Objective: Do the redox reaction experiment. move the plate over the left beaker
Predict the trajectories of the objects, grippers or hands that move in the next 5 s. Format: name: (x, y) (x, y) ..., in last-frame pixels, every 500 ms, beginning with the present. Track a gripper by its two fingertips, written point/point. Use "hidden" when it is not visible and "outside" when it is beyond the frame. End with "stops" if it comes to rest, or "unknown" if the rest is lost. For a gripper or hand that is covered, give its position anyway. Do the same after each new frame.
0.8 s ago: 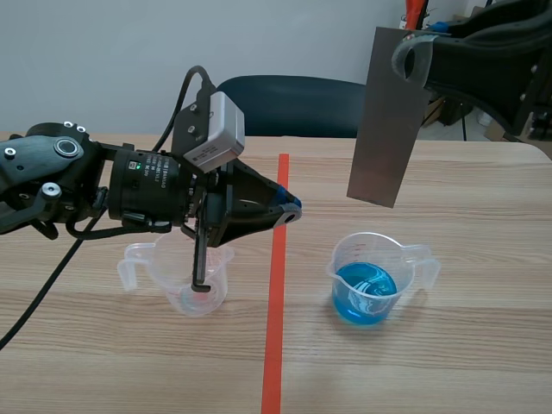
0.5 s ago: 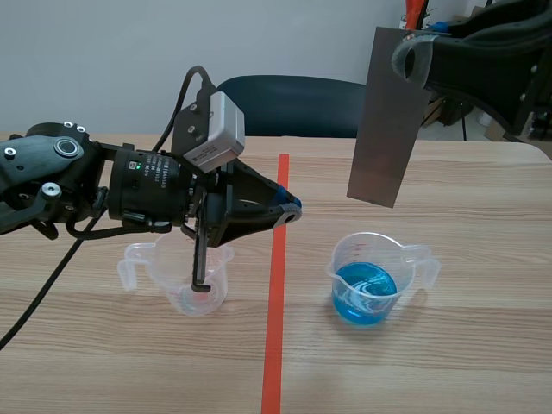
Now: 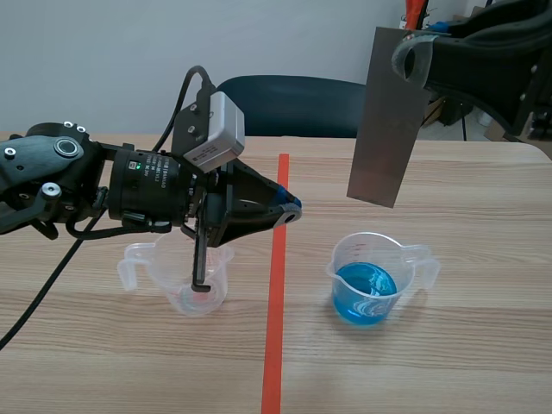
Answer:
metal plate with orange tag: (391, 113) (391, 113) (373, 110) (355, 106) (301, 105) (232, 104) (180, 119) (159, 131) (144, 141) (144, 160) (139, 149)
robot's left gripper: (294, 211)/(294, 211) (294, 211)/(294, 211) (214, 241)/(214, 241) (117, 288)/(117, 299) (57, 303)/(83, 385) (29, 338)/(103, 369) (24, 340)/(103, 368) (17, 350)/(98, 388) (18, 339)/(98, 370) stops
robot's right gripper: (412, 53)/(412, 53) (412, 53)/(412, 53) (407, 49)/(407, 48) (370, 51)/(370, 51) (312, 47)/(312, 46) (226, 47)/(227, 46) (173, 71)/(174, 71) (137, 81)/(138, 80) (122, 97)/(123, 96) (134, 122)/(135, 121) (128, 96)/(129, 95)

